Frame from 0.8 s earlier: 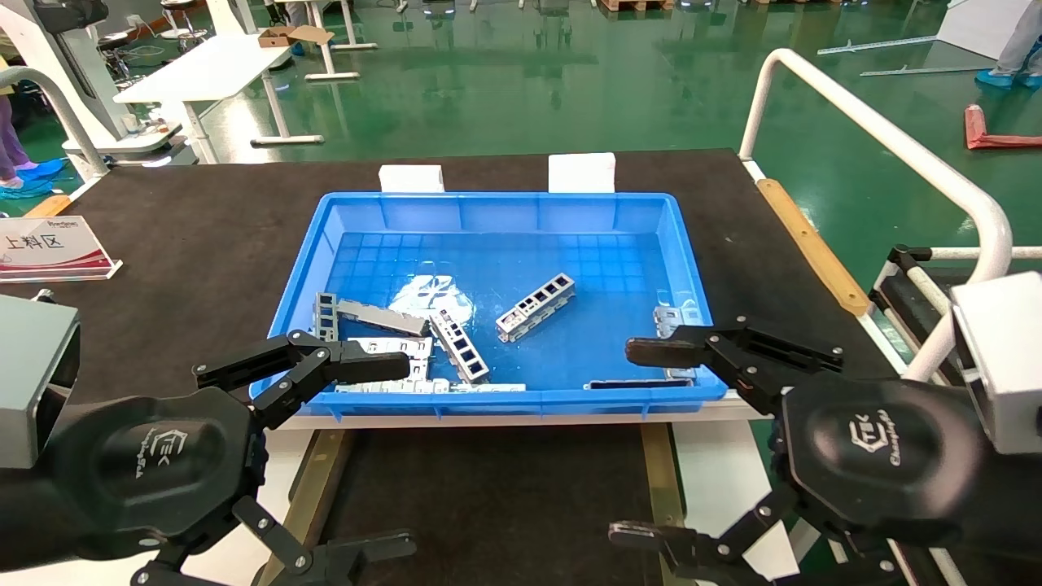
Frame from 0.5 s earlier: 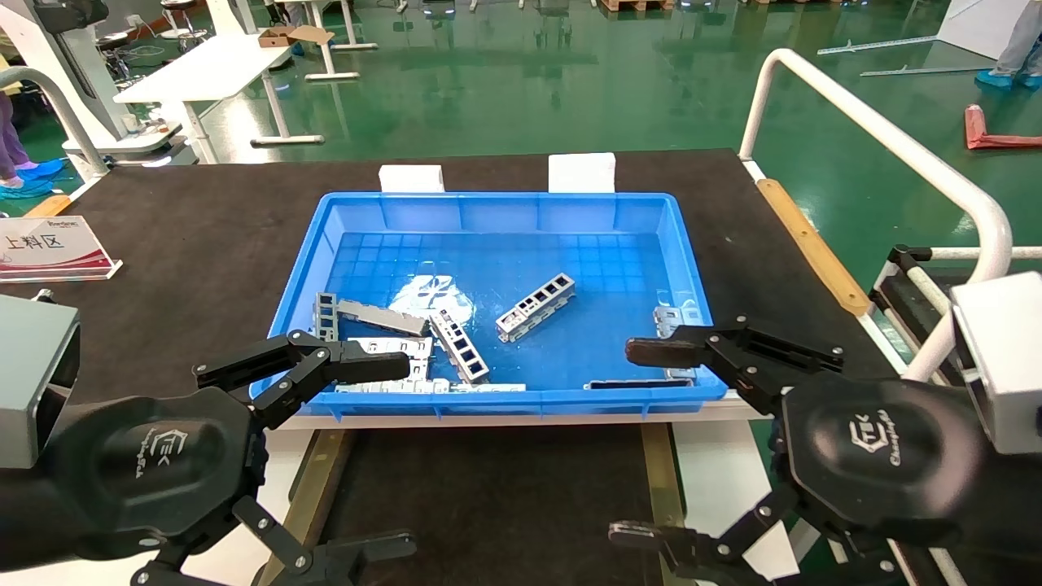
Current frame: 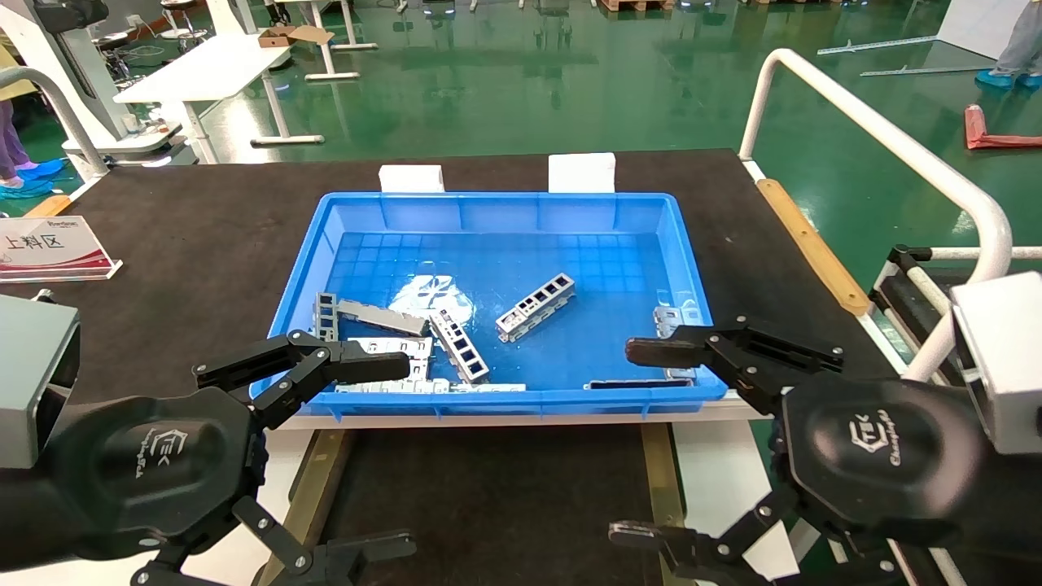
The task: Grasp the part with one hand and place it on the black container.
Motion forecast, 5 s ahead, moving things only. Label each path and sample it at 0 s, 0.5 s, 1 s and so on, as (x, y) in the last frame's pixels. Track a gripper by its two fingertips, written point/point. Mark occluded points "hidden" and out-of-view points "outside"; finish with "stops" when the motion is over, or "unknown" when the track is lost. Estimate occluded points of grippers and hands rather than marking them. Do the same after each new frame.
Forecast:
robot's left gripper: (388, 532)/(387, 385) (389, 530)/(388, 385) (409, 493)/(401, 366) (466, 427)/(446, 334) (523, 373)/(495, 309) (541, 326)/(504, 283) (536, 323)/(496, 285) (532, 327)/(494, 293) (532, 330)/(505, 307) (525, 320)/(513, 310) (540, 287)/(531, 279)
robot's right gripper: (625, 533)/(625, 348) (625, 533)/(625, 348) (625, 533)/(625, 348) (625, 533)/(625, 348) (625, 533)/(625, 348) (625, 533)/(625, 348) (625, 533)/(625, 348) (620, 525)/(621, 353) (602, 491)/(605, 374) (591, 450)/(592, 406) (590, 432)/(590, 422)

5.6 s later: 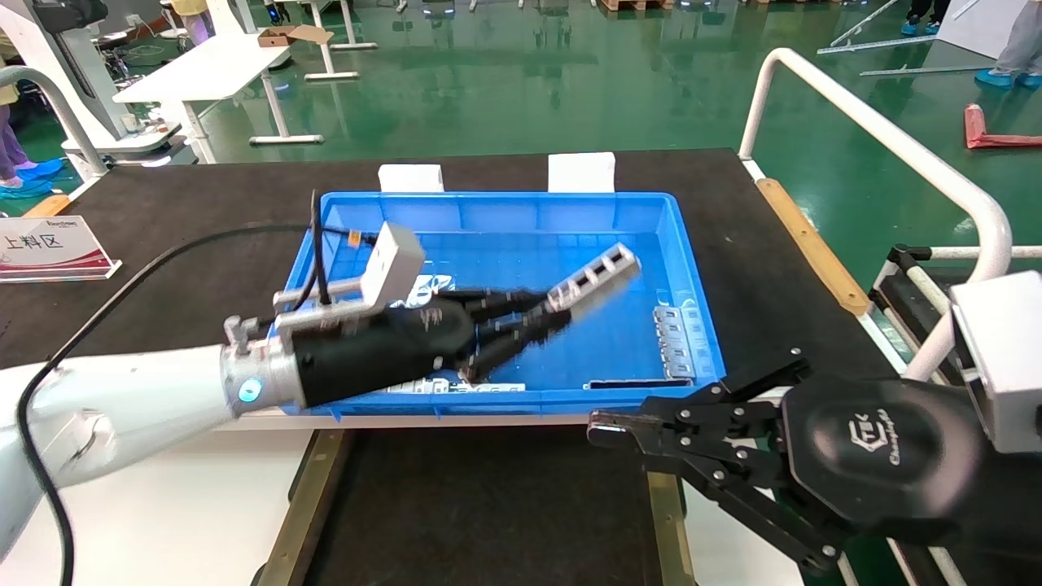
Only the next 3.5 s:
grey metal part with square holes: (583, 288) (575, 479) (549, 563) (529, 532) (509, 501) (498, 483) (503, 484) (507, 486)
robot's left gripper: (554, 329)/(546, 318) (541, 493)/(535, 478) (521, 583)/(513, 571) (495, 537)/(485, 534) (491, 499)/(482, 501) (492, 498)/(484, 500) (500, 501)/(488, 504) (509, 510)/(483, 509)
robot's right gripper: (590, 432)/(590, 423) (590, 432)/(590, 423) (590, 432)/(590, 423) (590, 432)/(590, 423) (590, 432)/(590, 423) (590, 432)/(590, 423) (590, 440)/(591, 415) (596, 474)/(599, 387)

